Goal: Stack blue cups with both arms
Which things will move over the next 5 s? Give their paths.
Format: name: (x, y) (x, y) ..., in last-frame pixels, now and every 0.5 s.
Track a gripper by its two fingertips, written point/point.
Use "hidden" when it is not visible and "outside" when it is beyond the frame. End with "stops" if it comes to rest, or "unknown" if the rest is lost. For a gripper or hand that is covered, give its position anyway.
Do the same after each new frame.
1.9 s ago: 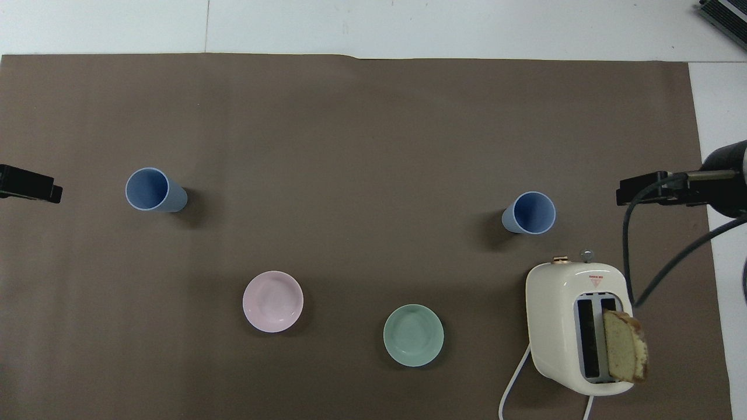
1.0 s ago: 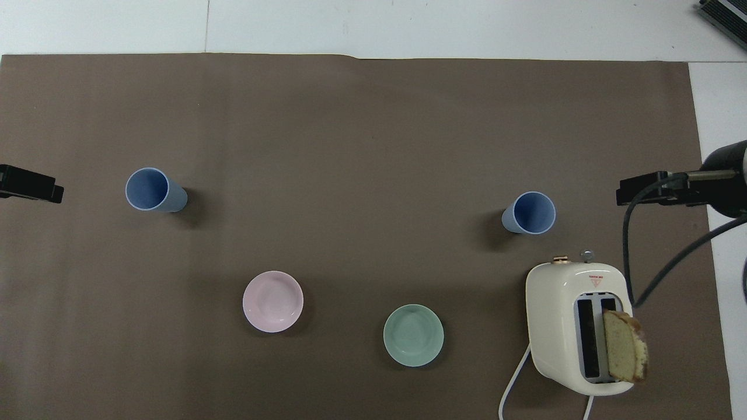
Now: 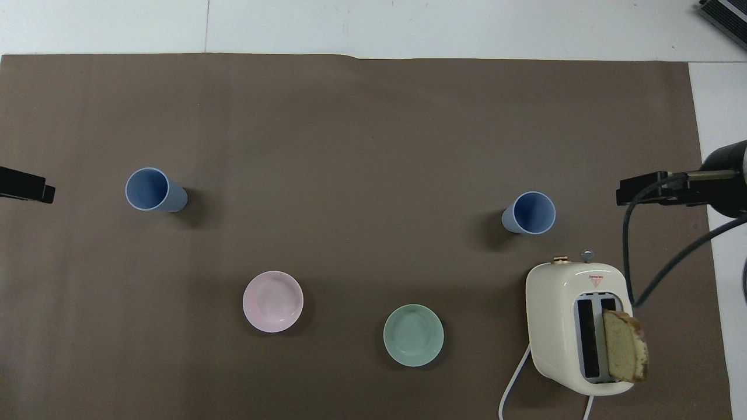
robot's left gripper: (45, 193)/outside (45, 193)/outside (45, 193)/outside (45, 194)/outside (45, 194)/outside (45, 194)/outside (44, 194)/outside (33, 199)/outside (74, 197)/(17, 193) (114, 185)/(64, 182) (146, 178)/(101, 177)

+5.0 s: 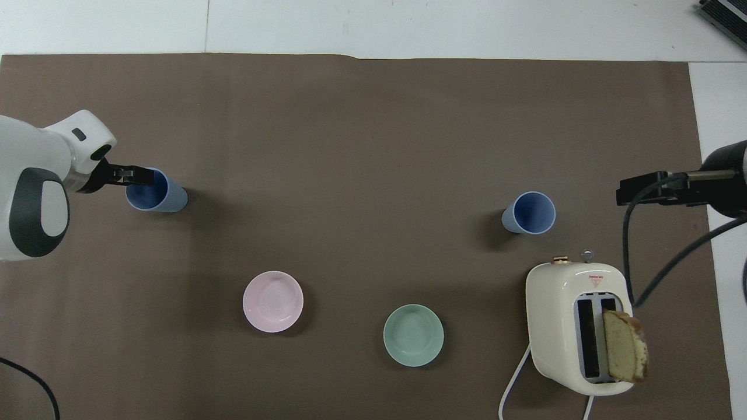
blue cup: (155, 190) (155, 190) (161, 189) (236, 187) (273, 192) (287, 199) (302, 204) (306, 208) stops
robot's left gripper: (146, 179)/(102, 178) (146, 187)/(129, 186) (149, 176)/(147, 176) (220, 179)/(218, 180) (257, 191)/(254, 191) (272, 200)/(270, 200) (294, 206)/(290, 207) (304, 197)/(270, 201) (247, 183)/(198, 187) (146, 171)/(87, 169) (76, 171)/(13, 166)
robot's right gripper: (682, 198)/(618, 198) (682, 198)/(618, 198) (682, 198)/(618, 198) (682, 198)/(618, 198) (682, 198)/(618, 198) (682, 198)/(618, 198) (682, 198)/(618, 198) (679, 200)/(615, 199) (627, 198)/(573, 198) (586, 199)/(540, 199) (563, 216)/(522, 216)

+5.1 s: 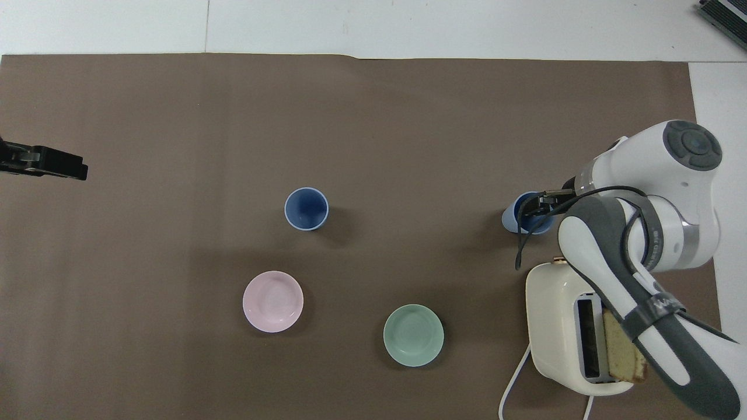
blue cup: (529, 213) (529, 213) (531, 202) (495, 182) (407, 175) (322, 185) (299, 202) (299, 206) stops
robot's left gripper: (76, 171)/(14, 167) (83, 180)/(21, 175) stops
robot's right gripper: (560, 217)/(523, 217) (542, 218)/(536, 218) (552, 194)/(550, 194) (488, 182)/(486, 182) (404, 181)/(402, 181) (345, 191)/(343, 191) (318, 212)/(316, 212) (322, 213)/(320, 213) (325, 210)/(323, 210) (338, 210)/(310, 207) (371, 199)/(323, 195)

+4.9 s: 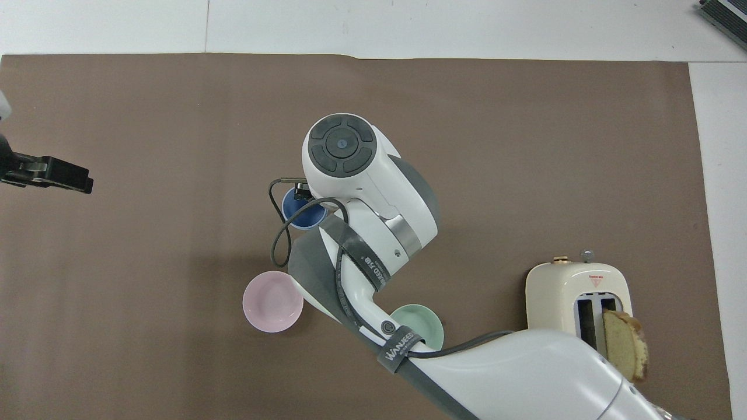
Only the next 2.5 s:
robot's left gripper: (84, 184)/(22, 179) (84, 184)/(22, 179) (84, 184)/(22, 179) (84, 184)/(22, 179) (83, 184)/(21, 179) (70, 188)/(6, 183)
robot's right gripper: (360, 205)/(313, 200) (442, 181)/(387, 178) (571, 158)/(509, 159) (647, 160)/(582, 163) (662, 173)/(599, 171) (662, 180)/(597, 177)

